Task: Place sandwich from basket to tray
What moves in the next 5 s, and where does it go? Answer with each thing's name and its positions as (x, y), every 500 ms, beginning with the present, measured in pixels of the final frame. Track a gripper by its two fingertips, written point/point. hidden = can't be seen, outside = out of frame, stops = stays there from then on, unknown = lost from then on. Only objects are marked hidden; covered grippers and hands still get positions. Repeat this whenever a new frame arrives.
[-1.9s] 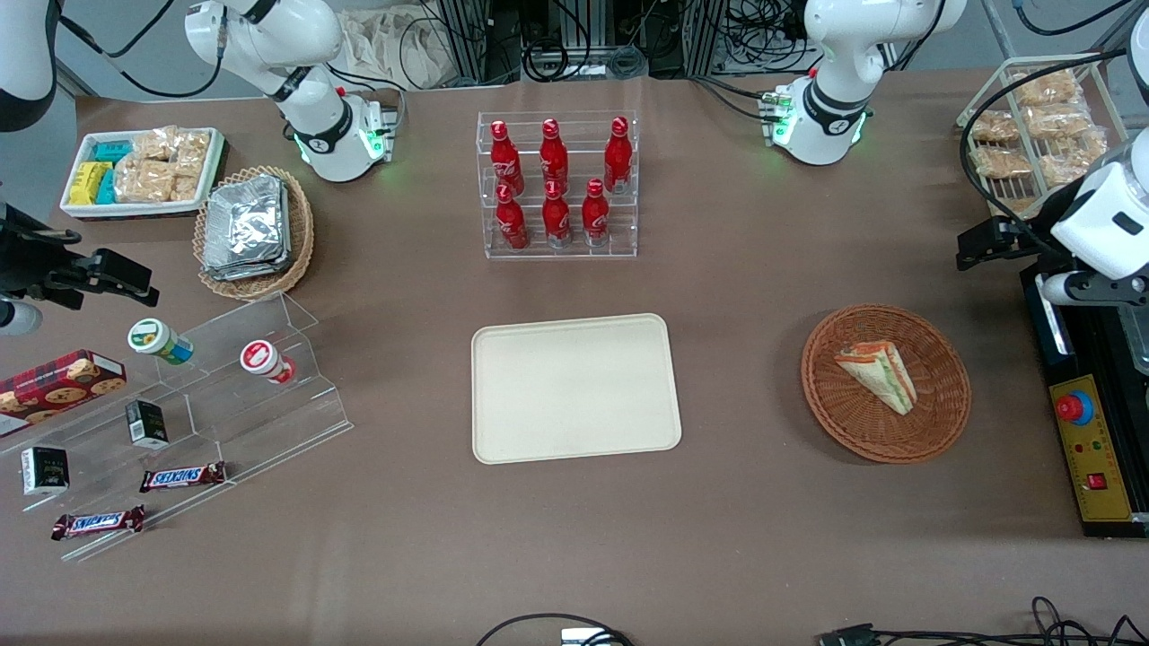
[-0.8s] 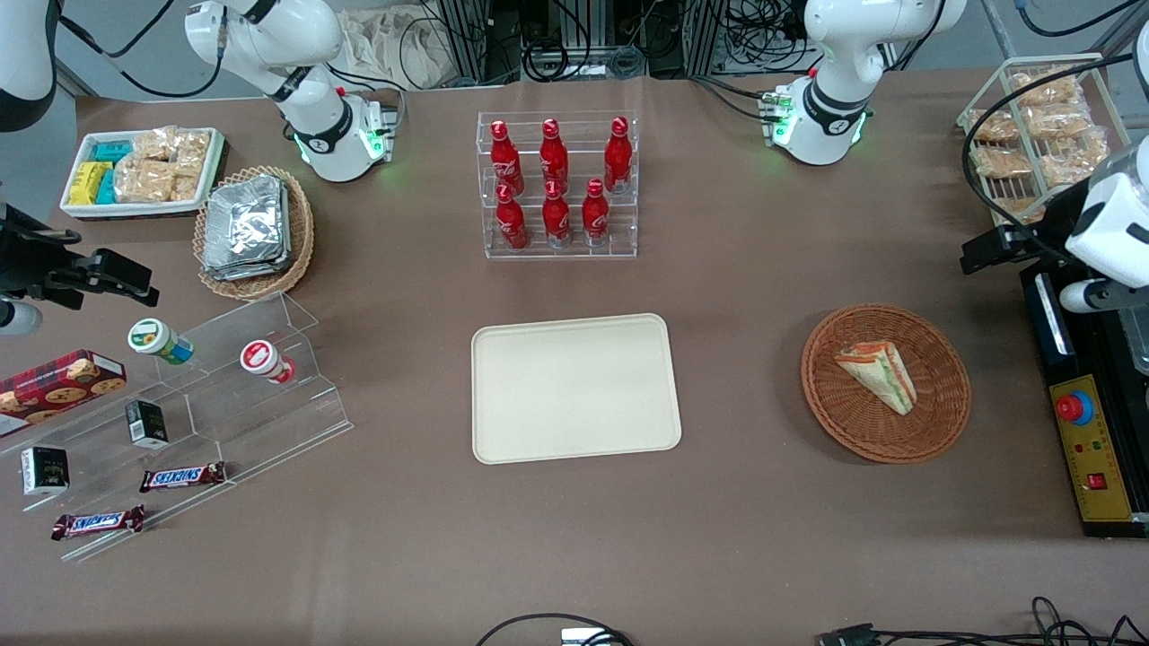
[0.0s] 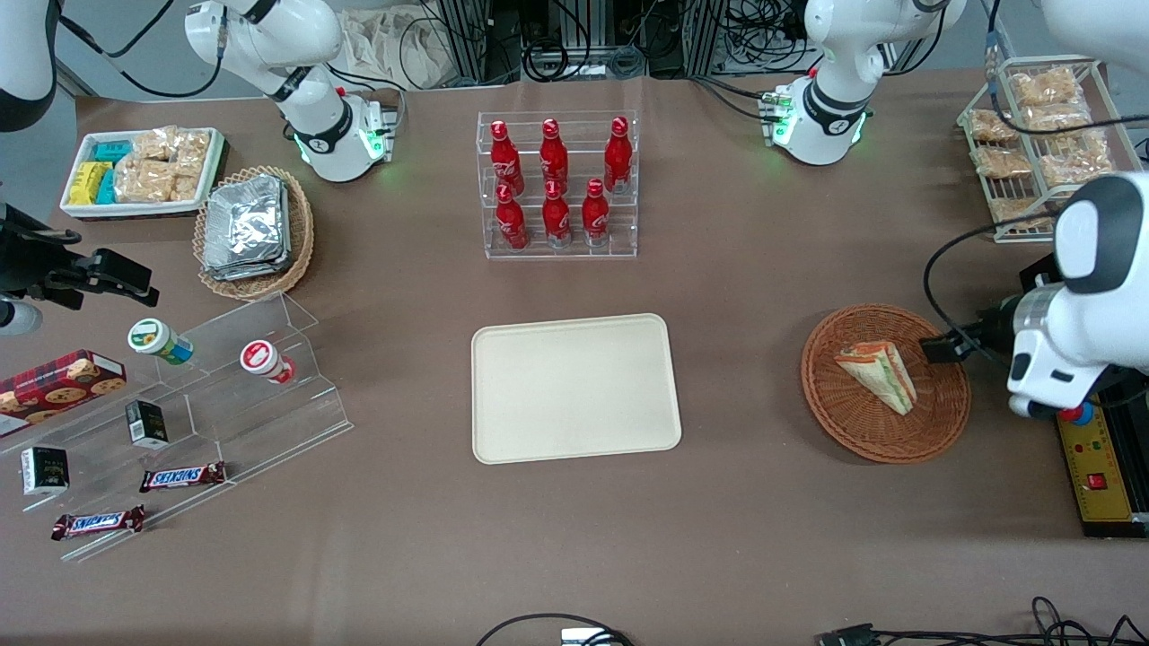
wrapped triangular sandwich: (878, 373) (878, 373) (878, 373) (878, 373) (879, 373) (887, 369) (901, 356) (841, 347) (767, 344) (695, 349) (653, 361)
gripper: (925, 344)/(978, 317) (906, 380)/(952, 351) (877, 392)/(917, 364) (861, 383)/(899, 355) (861, 378)/(891, 356) (873, 374)/(888, 364) (898, 352)/(916, 344) (853, 333)/(872, 331) (750, 337)/(767, 335) (687, 342)/(703, 341) (643, 353)/(655, 353)

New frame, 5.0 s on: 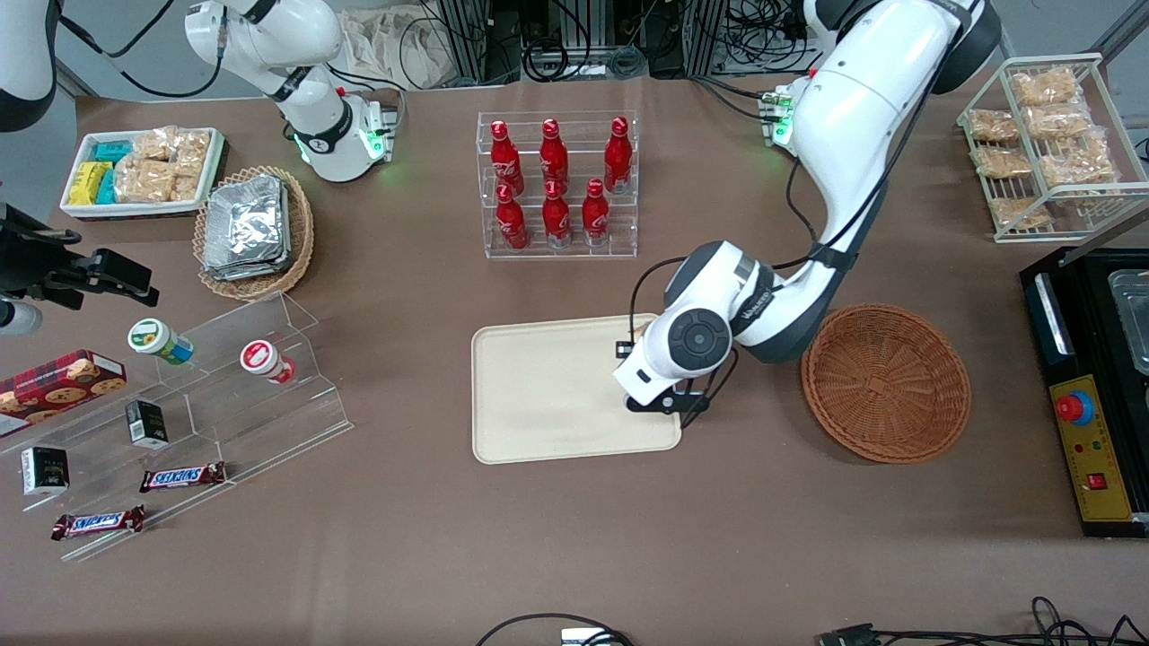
gripper: (643, 353)/(656, 353) (637, 355)/(650, 355) (628, 361)/(651, 360) (616, 372)/(661, 371) (676, 387)/(731, 381) (814, 311)/(884, 303) (965, 270)/(1044, 259) (962, 264)/(1039, 256) (949, 258)/(1024, 250) (943, 263)/(1015, 254) (927, 269)/(1001, 265)

